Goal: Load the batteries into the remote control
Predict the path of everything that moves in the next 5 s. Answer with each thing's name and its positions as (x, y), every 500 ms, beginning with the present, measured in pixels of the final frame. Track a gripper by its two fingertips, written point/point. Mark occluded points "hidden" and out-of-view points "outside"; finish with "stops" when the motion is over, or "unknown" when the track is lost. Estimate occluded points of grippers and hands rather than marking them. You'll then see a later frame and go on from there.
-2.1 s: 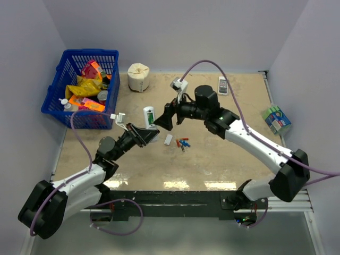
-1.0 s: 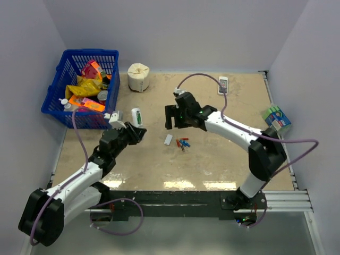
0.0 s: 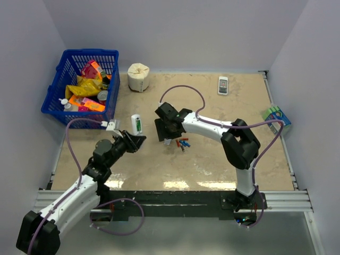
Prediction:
white remote with green batteries: (138, 130) (136, 131) (136, 132) (136, 132) (135, 134) (134, 134) (134, 134) (135, 133) (137, 132) (141, 129) (145, 127)
small white battery cover: (168, 140) (168, 140) hidden (165, 135) (165, 135) (165, 135) (165, 135) (166, 136) (166, 131) (166, 118) (165, 110)
robot's left gripper: (142, 136)/(145, 136) (141, 135)/(143, 136) (141, 137)/(144, 137) (140, 136)/(143, 137) (140, 138)/(142, 139) (139, 139)/(142, 140) (139, 140)/(142, 140) (139, 140)/(142, 140) (141, 137)/(143, 137) (144, 135)/(147, 135) (154, 131)/(156, 131)
robot's right gripper: (161, 140)/(171, 138) (160, 144)/(170, 141) (153, 145)/(162, 142) (149, 134)/(159, 127) (160, 134)/(164, 123) (161, 139)/(164, 130) (161, 139)/(163, 132) (161, 137)/(162, 133) (162, 133)/(164, 129) (162, 107)/(166, 104) (156, 103)/(160, 103)

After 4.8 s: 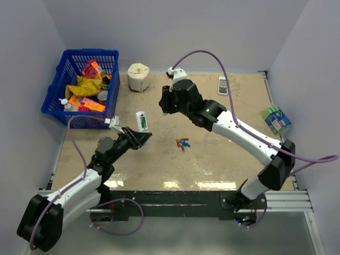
white remote with green batteries: (143, 128) (147, 125) (150, 123) (150, 123) (149, 122) (149, 122) (149, 122) (149, 121) (149, 121) (147, 126) (152, 134)
small white battery cover: (165, 110) hidden hidden hidden hidden hidden hidden hidden (191, 194) (208, 202) (209, 202)
robot's left gripper: (149, 133)/(151, 133) (157, 129)/(159, 129) (157, 127)/(159, 128) (157, 127)/(158, 127) (156, 126)/(158, 127) (156, 126)/(157, 126) (156, 127)/(157, 127) (156, 126)/(158, 127) (156, 125)/(158, 125) (153, 130)/(155, 130) (156, 139)/(158, 139)
robot's right gripper: (160, 103)/(165, 101) (150, 109)/(155, 108) (152, 111)/(157, 110) (149, 109)/(154, 109) (148, 109)/(153, 108) (147, 110)/(153, 109) (147, 110)/(152, 110) (147, 109)/(152, 109) (147, 110)/(151, 110) (169, 117)/(185, 115) (184, 145)/(202, 143)

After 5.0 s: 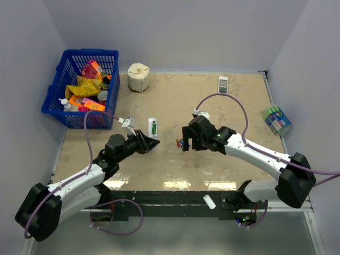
white remote with green batteries: (152, 134) (159, 153) (163, 158) stops
small white battery cover: (209, 202) (209, 202) (209, 202) (209, 202) (209, 202) (209, 202) (209, 202) (209, 202) (209, 202) (200, 192) (191, 179)
robot's left gripper: (156, 141)/(159, 141) (161, 159)/(163, 159) (163, 165)/(167, 164) (153, 160)/(165, 158) (160, 149)/(172, 152) (206, 174)/(210, 180) (210, 192)/(212, 195) (209, 194)/(210, 198) (208, 195)/(209, 197) (207, 194)/(207, 194) (188, 169)/(188, 169)
robot's right gripper: (185, 146)/(203, 144) (188, 152)/(206, 151) (188, 150)/(205, 149) (188, 148)/(206, 146) (200, 131)/(219, 131) (229, 111)/(247, 117) (236, 110)/(255, 117) stops

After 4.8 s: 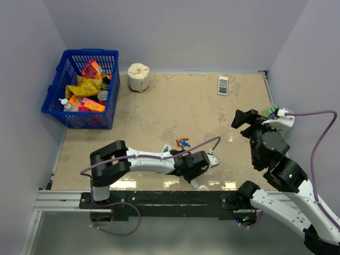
small white battery cover: (194, 183) (185, 168) (176, 153) (167, 139) (168, 135) (172, 132) (173, 124) hidden (167, 124) (163, 125) (157, 126)
robot's left gripper: (193, 176)/(193, 176) (176, 155)/(176, 155) (162, 142)/(162, 142) (162, 133)/(162, 133) (165, 131)/(165, 131) (162, 128)/(167, 130) (155, 124)/(169, 121) (163, 123)/(171, 117) (166, 124)/(169, 121) (167, 127)/(167, 127) (161, 127)/(161, 127)
robot's right gripper: (237, 109)/(256, 117) (221, 112)/(241, 116) (200, 125)/(218, 125) (177, 140)/(188, 140) (170, 139)/(177, 139) (172, 137)/(172, 137) (173, 129)/(173, 129) (171, 125)/(171, 125) (168, 129)/(168, 129) (168, 132)/(169, 132) (159, 140)/(172, 130)

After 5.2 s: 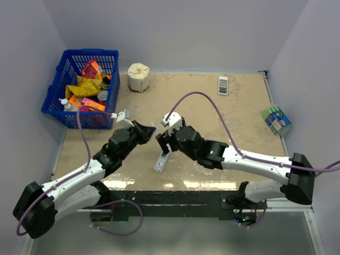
small white battery cover: (154, 126) (159, 131) (164, 136) (165, 137) (169, 135) (198, 126) (207, 127) (207, 130) (198, 137) hidden hidden
robot's left gripper: (154, 127)/(154, 127) (160, 130)/(160, 130) (164, 132)/(164, 132) (164, 132)/(164, 132) (163, 131)/(166, 133) (165, 130)/(178, 134) (162, 147)/(174, 151) (162, 151)/(171, 150) (155, 152)/(166, 145) (138, 148)/(151, 142) (136, 149)/(149, 147)
robot's right gripper: (159, 140)/(172, 129) (159, 120)/(172, 114) (157, 126)/(166, 123) (159, 128)/(166, 126) (165, 127)/(169, 126) (198, 115)/(203, 115) (207, 118)/(212, 117) (208, 122)/(213, 121) (195, 128)/(200, 126) (174, 137)/(178, 135) (158, 139)/(162, 137)

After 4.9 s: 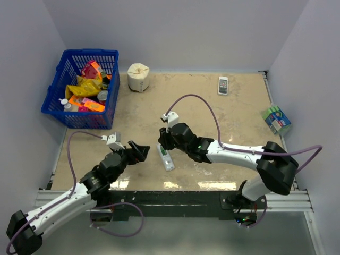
robot's right gripper: (160, 139)/(164, 137) (159, 142)/(163, 140) (159, 144)/(163, 142) (158, 145)/(162, 143) (159, 146)/(163, 144) (159, 147)/(163, 144) (158, 147)/(162, 144) (158, 147)/(162, 145) (159, 151)/(165, 147) stops

